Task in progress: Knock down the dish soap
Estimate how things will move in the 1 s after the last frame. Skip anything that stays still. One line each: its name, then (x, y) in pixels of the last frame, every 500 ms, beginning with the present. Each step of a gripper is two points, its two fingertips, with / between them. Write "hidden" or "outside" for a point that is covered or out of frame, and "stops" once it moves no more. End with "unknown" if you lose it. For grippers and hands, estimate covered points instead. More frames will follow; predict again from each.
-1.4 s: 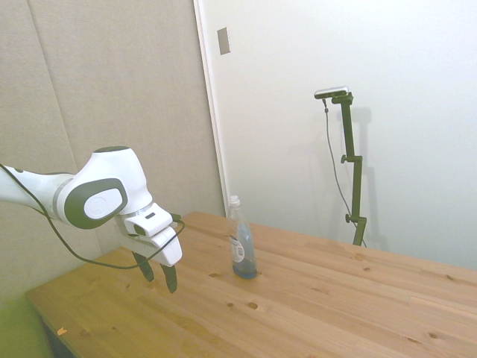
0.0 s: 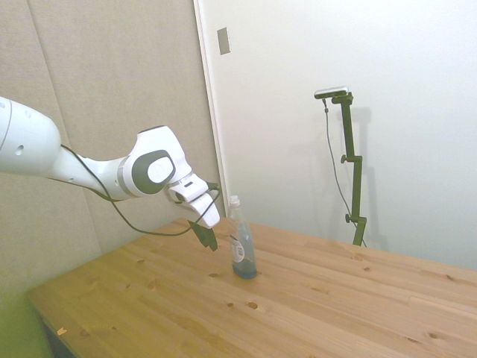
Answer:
dish soap bottle: (241, 242) (248, 241) (259, 239)
robot gripper: (214, 251)/(206, 247) (247, 236)/(242, 234) (266, 229)/(262, 226)

